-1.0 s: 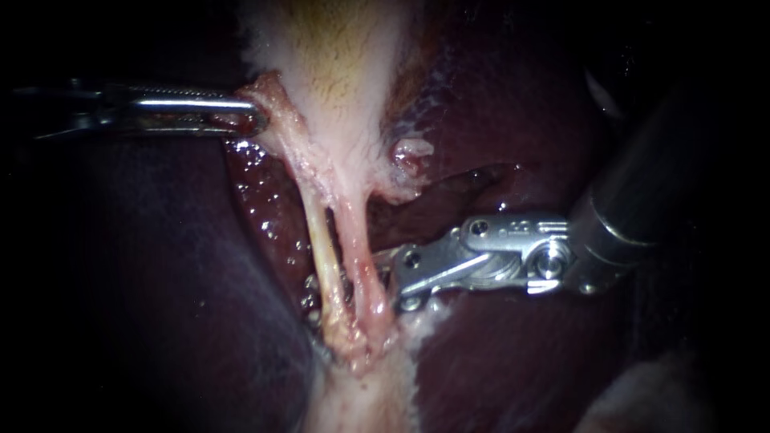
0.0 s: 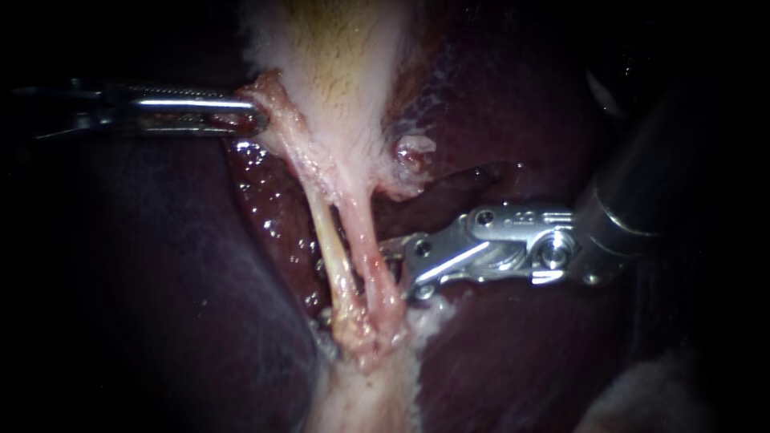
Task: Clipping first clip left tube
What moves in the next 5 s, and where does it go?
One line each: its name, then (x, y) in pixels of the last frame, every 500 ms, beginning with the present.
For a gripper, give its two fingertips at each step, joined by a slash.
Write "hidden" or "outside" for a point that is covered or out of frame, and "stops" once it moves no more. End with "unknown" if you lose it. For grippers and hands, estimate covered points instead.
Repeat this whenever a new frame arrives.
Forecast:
white surgical clip: hidden (395, 257) (433, 242) (436, 249) (406, 264) (390, 262) (375, 261) (359, 262) (348, 274) (345, 302) (337, 315)
yellowish tissue tube: (333, 257) (337, 236) (326, 229) (326, 229) (326, 230) (325, 230) (324, 229) (322, 228) (322, 231) (324, 239) (321, 242)
pink tissue tube: (369, 256) (369, 237) (363, 232) (363, 232) (363, 233) (363, 232) (363, 231) (363, 230) (364, 232) (365, 236) (365, 239)
right gripper: (321, 269)/(330, 324) (354, 238)/(359, 297) (393, 219)/(392, 281) (392, 225)/(393, 289) (362, 241)/(360, 303) (350, 240)/(346, 298) (338, 240)/(332, 296) (325, 240)/(318, 296) (314, 252)/(309, 309) (304, 282)/(307, 341) (293, 293)/(299, 353)

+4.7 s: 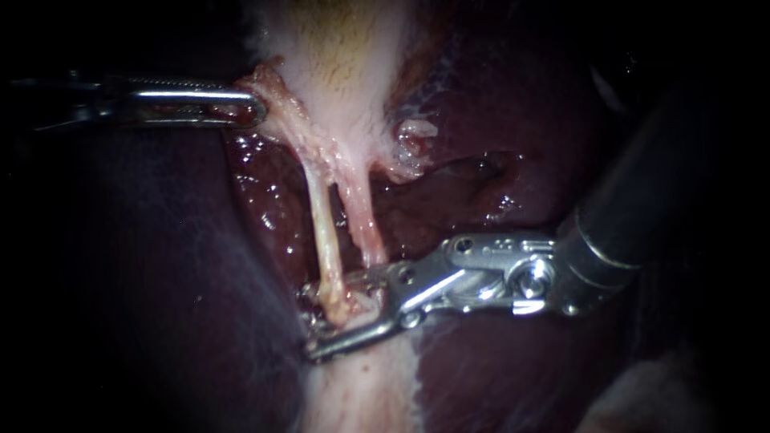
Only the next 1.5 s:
white surgical clip: (344, 314) (333, 315) (322, 316) (310, 318)
yellowish tissue tube: (325, 242) (319, 243) (313, 243) (307, 244)
right gripper: (300, 293)/(307, 354) (289, 293)/(294, 353) (279, 293)/(281, 352) (268, 292)/(268, 351)

